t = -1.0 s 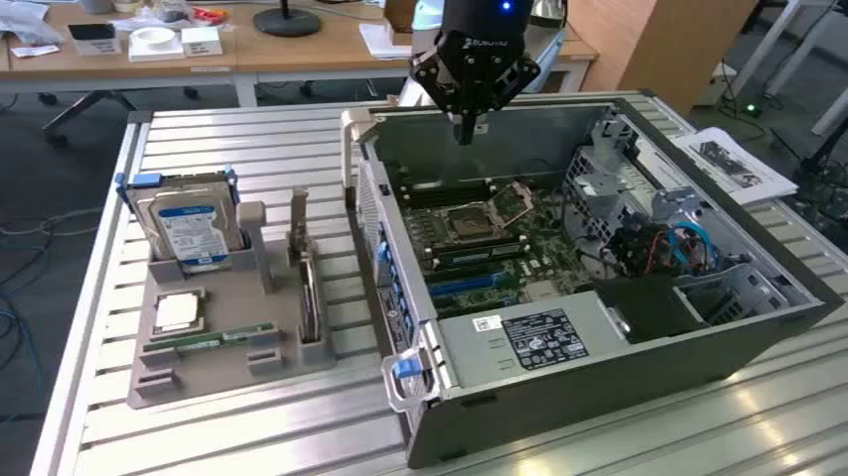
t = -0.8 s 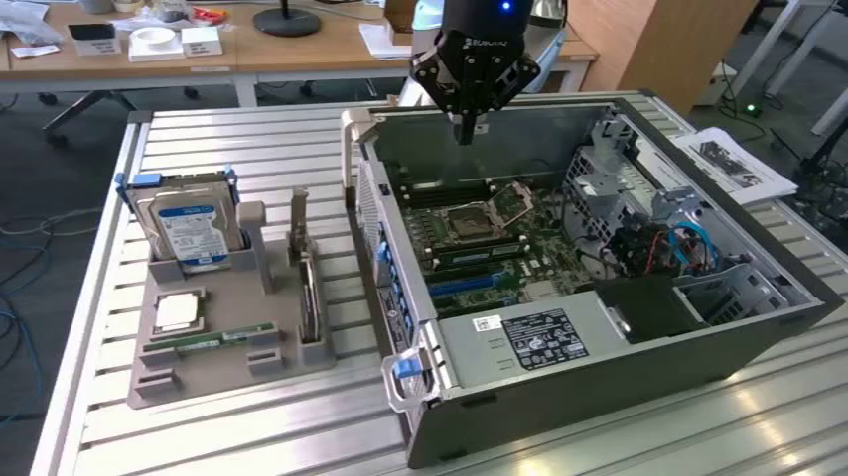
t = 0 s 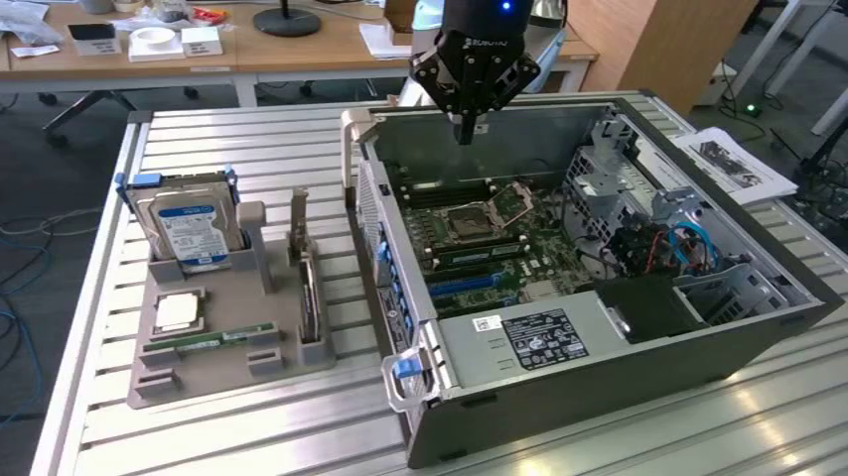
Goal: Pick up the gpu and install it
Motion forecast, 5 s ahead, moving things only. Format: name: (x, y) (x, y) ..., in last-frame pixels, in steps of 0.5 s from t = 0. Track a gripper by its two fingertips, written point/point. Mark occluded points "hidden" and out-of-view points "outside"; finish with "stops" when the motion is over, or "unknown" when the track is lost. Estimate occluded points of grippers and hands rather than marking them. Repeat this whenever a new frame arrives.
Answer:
gripper: (461, 140)/(461, 140) (460, 140)/(459, 140) (455, 140)/(454, 140) (450, 141)/(449, 141) (446, 141)/(445, 141) (442, 142)/(441, 142) (438, 142)/(437, 142) (433, 142)/(433, 142) (429, 143)/(428, 143) (422, 143)/(421, 143) (410, 145)/(409, 145)

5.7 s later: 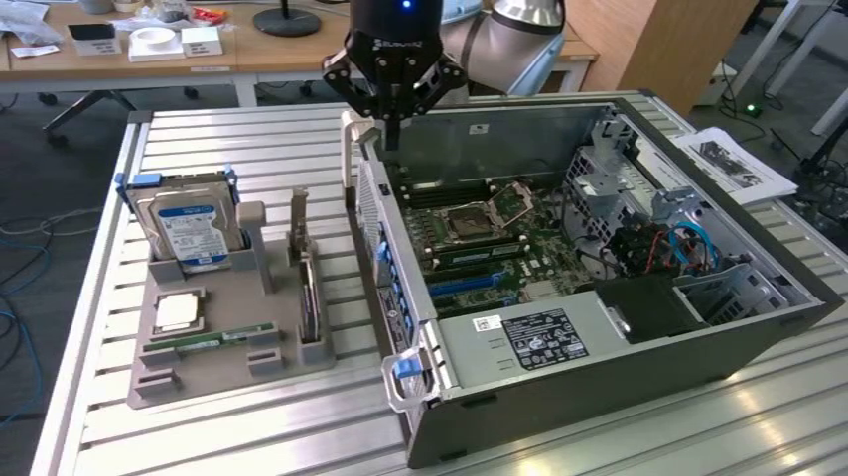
gripper: (390, 146)/(389, 146) (375, 148)/(374, 148) (358, 149)/(357, 149) (340, 151)/(340, 151) (327, 152)/(326, 152) (313, 154)/(312, 154) (301, 155)/(300, 155) (297, 155)/(296, 155) (296, 156)/(296, 156) (297, 162)/(297, 162) (296, 170)/(296, 170)

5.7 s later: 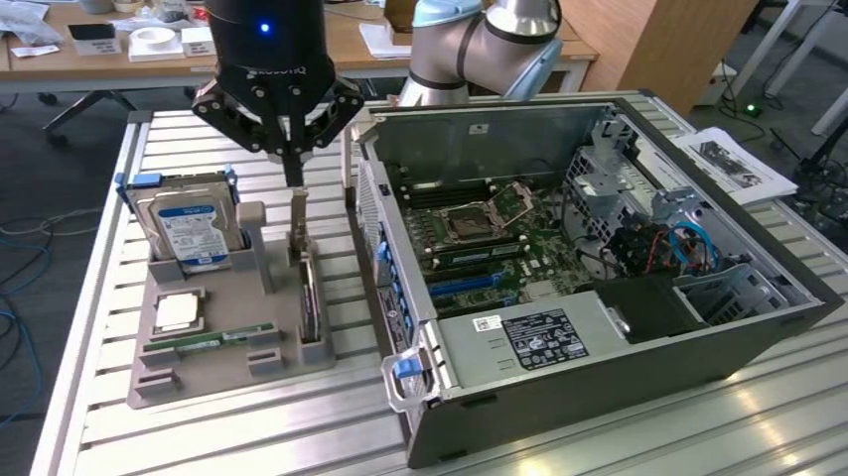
gripper: (295, 182)/(295, 182) (295, 187)/(294, 187) (295, 187)/(294, 187) (295, 187)/(294, 187) (299, 187)/(291, 187) (307, 186)/(283, 188) (313, 186)/(276, 188) (313, 192)/(278, 195) (314, 200)/(279, 203) (315, 207)/(280, 210) (315, 213)/(281, 216)

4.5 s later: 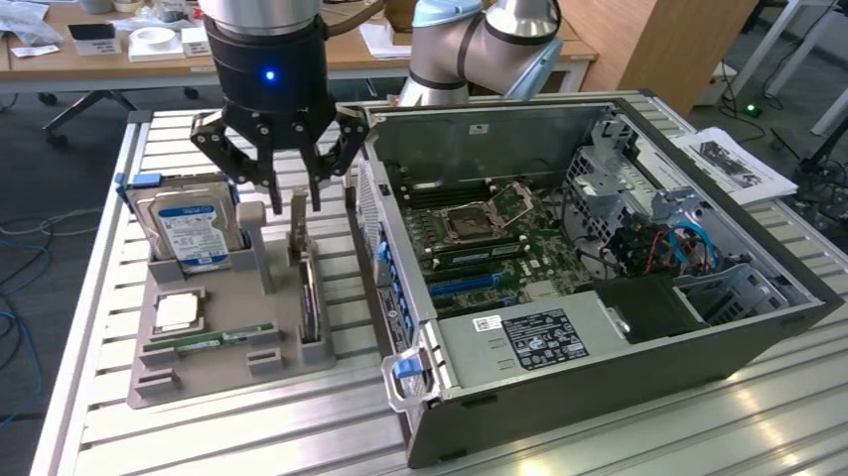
gripper: (315, 207)/(280, 210) (315, 213)/(281, 216) (316, 220)/(282, 223) (317, 227)/(283, 230) (317, 233)/(285, 236) (318, 239)/(286, 242) (318, 244)/(287, 247) (319, 249)/(288, 252) (319, 255)/(288, 258) (320, 260)/(289, 263) (321, 265)/(290, 268)

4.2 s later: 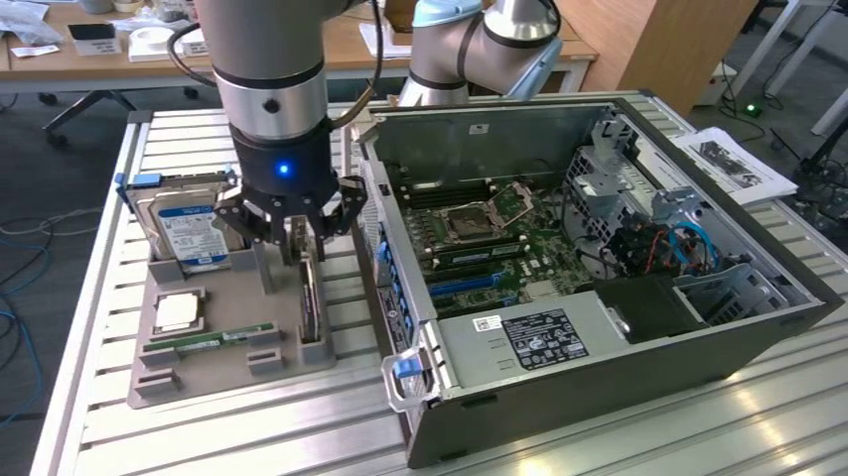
gripper: (320, 257)/(289, 260) (320, 262)/(290, 265) (321, 266)/(290, 269) (321, 266)/(291, 270) (324, 266)/(287, 270) (324, 270)/(288, 274) (325, 275)/(289, 279) (325, 280)/(290, 284) stops

